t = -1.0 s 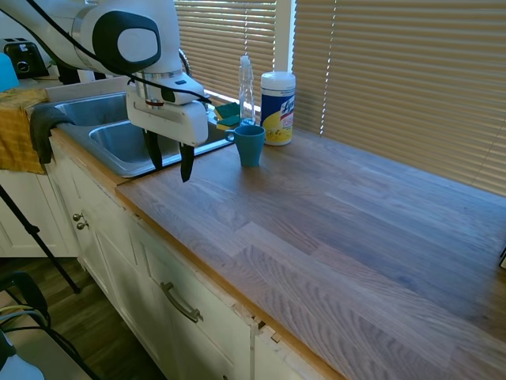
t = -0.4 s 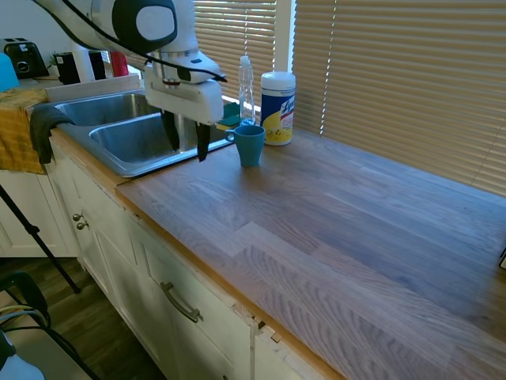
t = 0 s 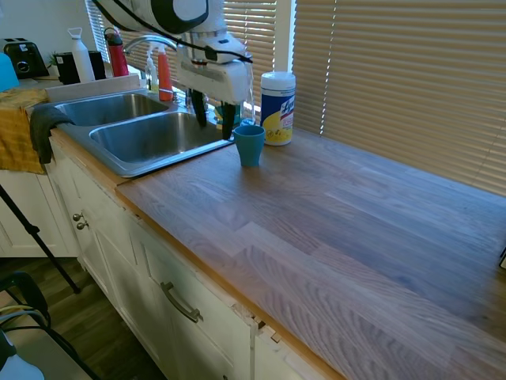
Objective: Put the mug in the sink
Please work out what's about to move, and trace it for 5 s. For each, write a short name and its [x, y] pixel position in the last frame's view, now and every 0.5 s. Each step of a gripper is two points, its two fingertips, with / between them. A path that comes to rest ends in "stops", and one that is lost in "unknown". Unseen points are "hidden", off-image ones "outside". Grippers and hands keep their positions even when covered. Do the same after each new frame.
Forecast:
teal mug: [248, 145] [248, 145] [248, 145] [248, 145] [247, 143] [235, 129] [224, 116] [207, 105] [180, 100] [171, 122] hidden
gripper: [228, 137]/[207, 126] [250, 132]/[233, 120] [261, 143]/[247, 131] [261, 151]/[248, 139] [261, 155]/[252, 146] [259, 155]/[255, 151] [254, 144]/[253, 144] [211, 106]/[211, 106] [186, 102]/[186, 102] [178, 127]/[178, 127] [185, 159]/[185, 159]

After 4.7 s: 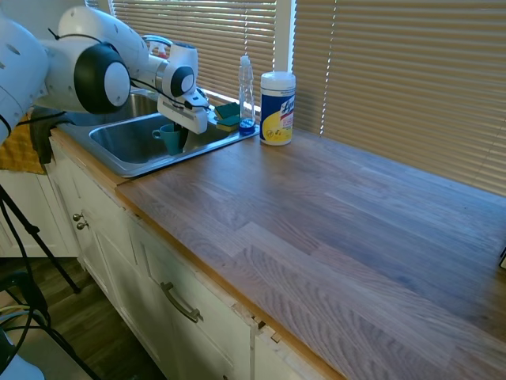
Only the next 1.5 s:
gripper: [181, 145]/[181, 145] [187, 167]/[187, 166] [190, 166]/[188, 164] [196, 158]/[188, 153]

